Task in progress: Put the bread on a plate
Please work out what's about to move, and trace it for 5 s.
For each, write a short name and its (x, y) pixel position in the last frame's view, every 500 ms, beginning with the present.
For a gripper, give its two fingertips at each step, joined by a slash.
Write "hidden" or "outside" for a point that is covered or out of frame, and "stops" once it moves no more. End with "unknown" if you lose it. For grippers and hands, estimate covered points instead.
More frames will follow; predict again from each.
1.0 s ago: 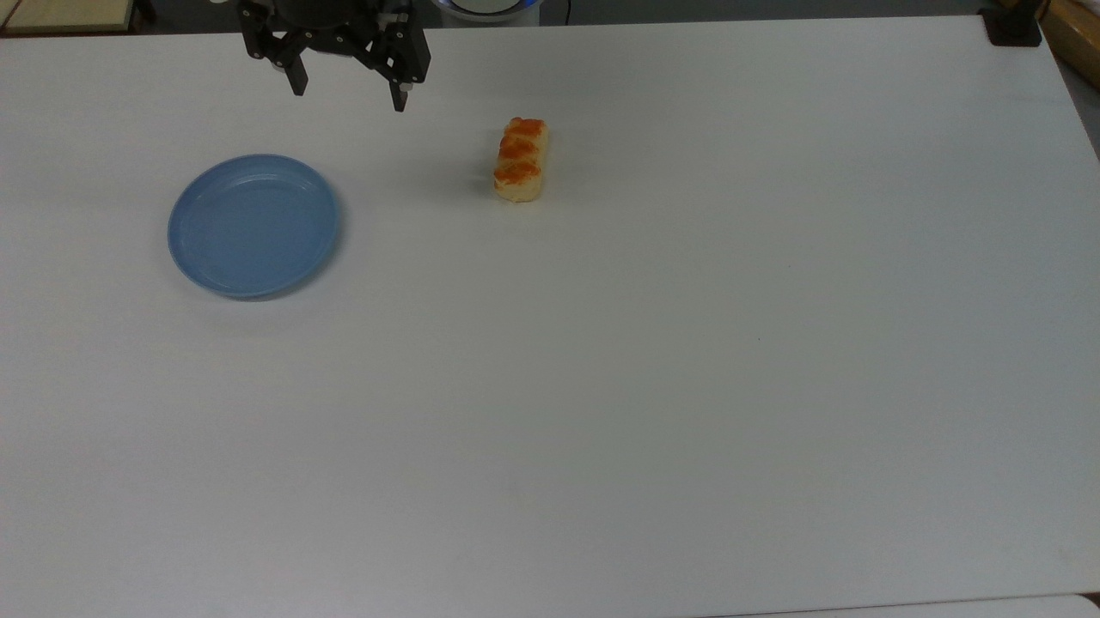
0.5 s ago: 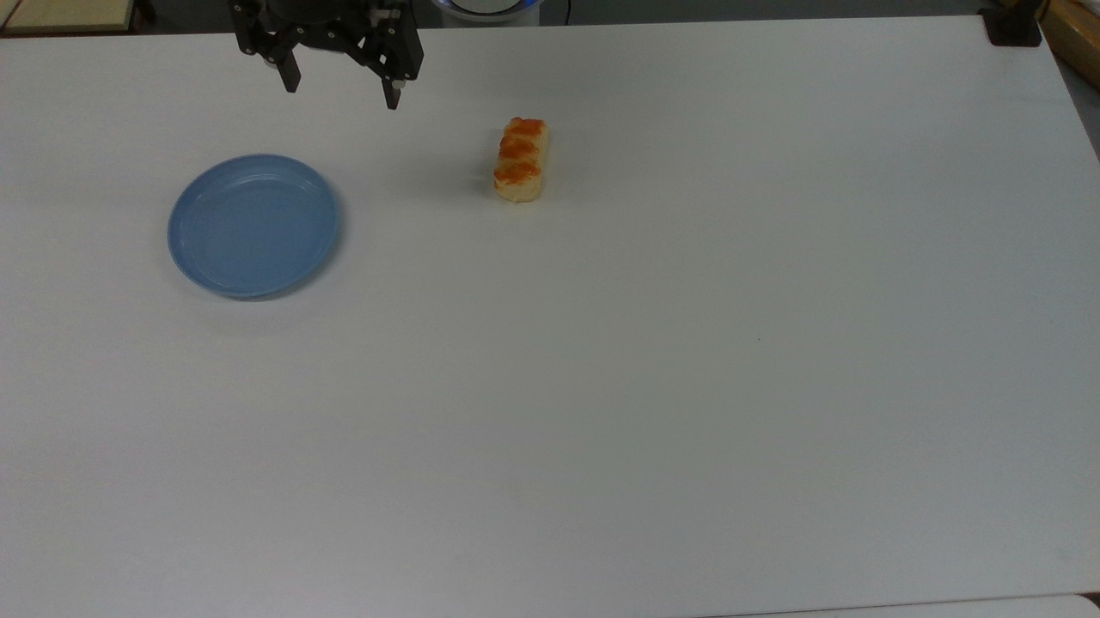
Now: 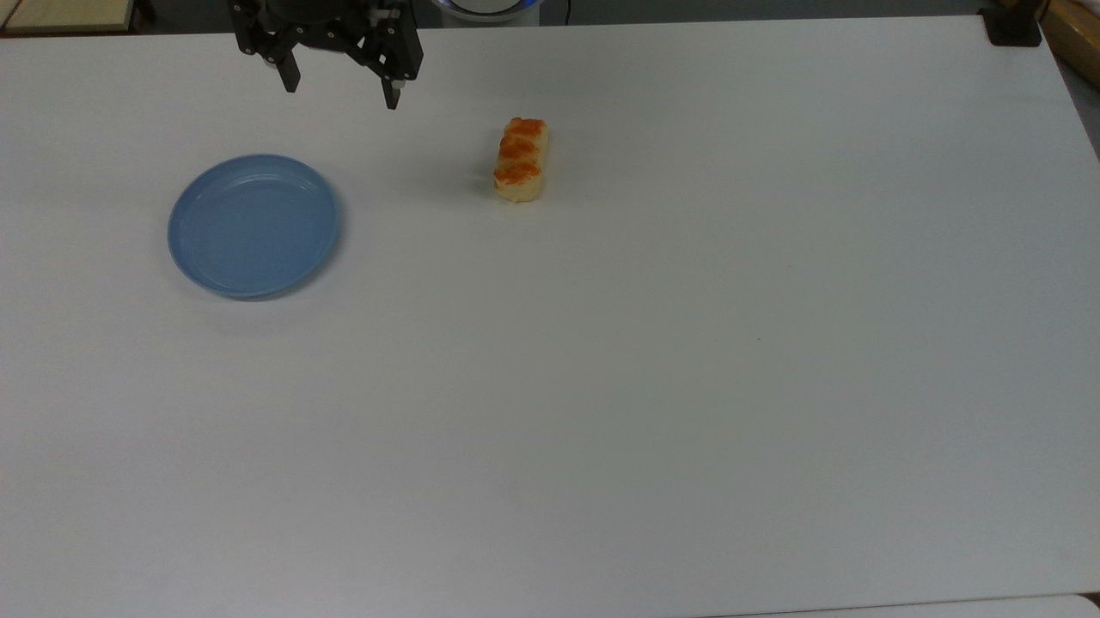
toasted bread roll: (521, 160) (521, 160) (521, 160) (521, 160) (521, 160) (521, 160) (523, 160) (528, 161) (505, 150) (375, 161) (266, 199)
gripper: (297, 89)/(387, 103) (302, 90)/(393, 102) (384, 74)/(473, 80) (471, 90)/(552, 96) (494, 118)/(568, 122) (492, 140)/(560, 145) (497, 166)/(563, 173) (517, 176)/(540, 178) (499, 164)/(521, 166) (372, 168)/(396, 171) (259, 211)/(283, 216)

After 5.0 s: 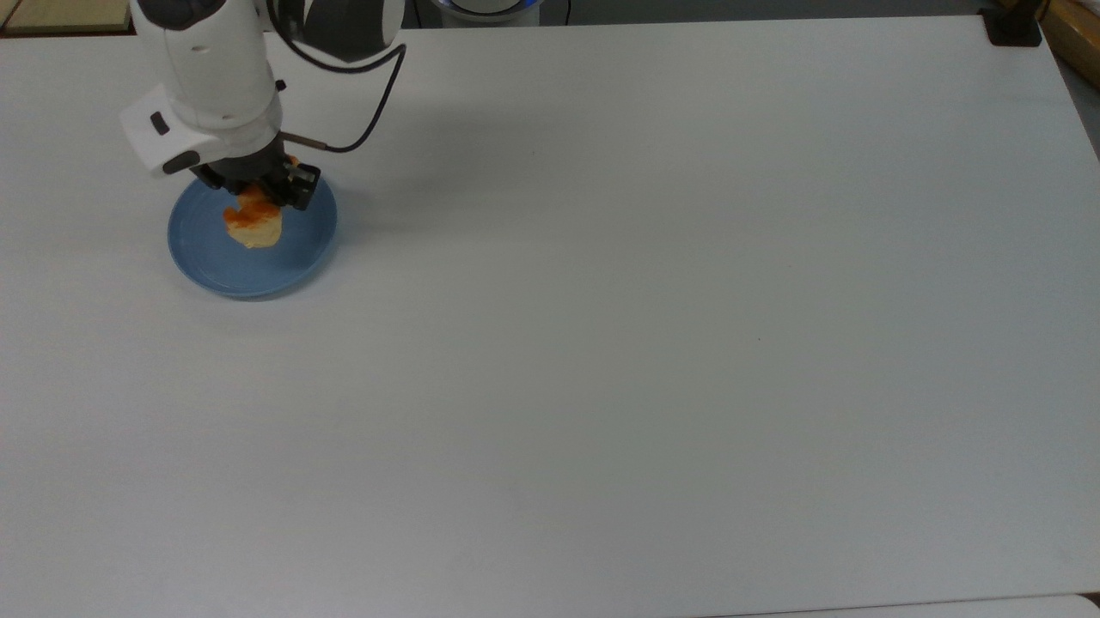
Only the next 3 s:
toasted bread roll: (261, 201) (251, 218) (249, 235) stops
gripper: (256, 213)/(281, 218) (245, 229)/(270, 235) (228, 233)/(287, 247) (197, 216)/(273, 234) (224, 124)/(309, 141) (353, 93)/(445, 103) (366, 95)/(457, 102)

